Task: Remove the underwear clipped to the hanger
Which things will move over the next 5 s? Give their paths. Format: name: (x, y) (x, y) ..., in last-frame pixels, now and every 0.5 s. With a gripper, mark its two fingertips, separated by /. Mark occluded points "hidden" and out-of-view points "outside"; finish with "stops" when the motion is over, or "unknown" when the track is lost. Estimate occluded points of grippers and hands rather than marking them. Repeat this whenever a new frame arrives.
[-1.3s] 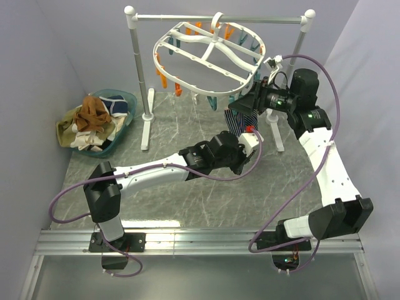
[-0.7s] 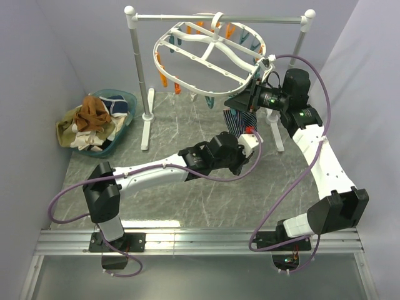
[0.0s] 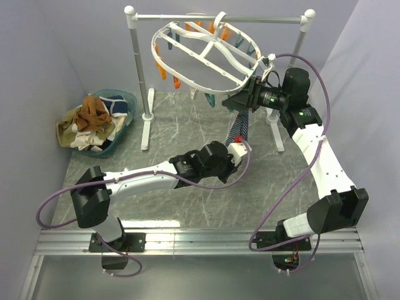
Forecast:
navy striped underwear: (236, 136) (231, 139) (226, 142) (226, 146) (225, 147) (223, 155) (200, 183) (138, 127) (95, 105) (112, 118) (111, 118)
white oval clip hanger: (207, 57) (211, 56) (214, 55) (219, 55) (218, 55) (218, 55) (217, 54) (218, 55) (218, 51) (219, 57) (217, 55)
robot's left gripper: (237, 170)/(237, 170) (231, 167)/(231, 167) (224, 170)/(224, 170) (222, 174)/(222, 174) (223, 173)/(223, 173) (223, 174)/(223, 174) (210, 168)/(210, 168) (121, 124)/(121, 124) (78, 73)/(78, 73) (109, 112)/(109, 111) (107, 116)/(123, 108)
robot's right gripper: (223, 102)/(229, 100) (235, 96)/(245, 93) (253, 91)/(266, 89) (244, 97)/(255, 94) (229, 95)/(242, 90) (233, 88)/(238, 87) (227, 90)/(242, 87) (238, 95)/(254, 91) (242, 117)/(258, 116) (245, 127)/(262, 126) (248, 130)/(265, 129)

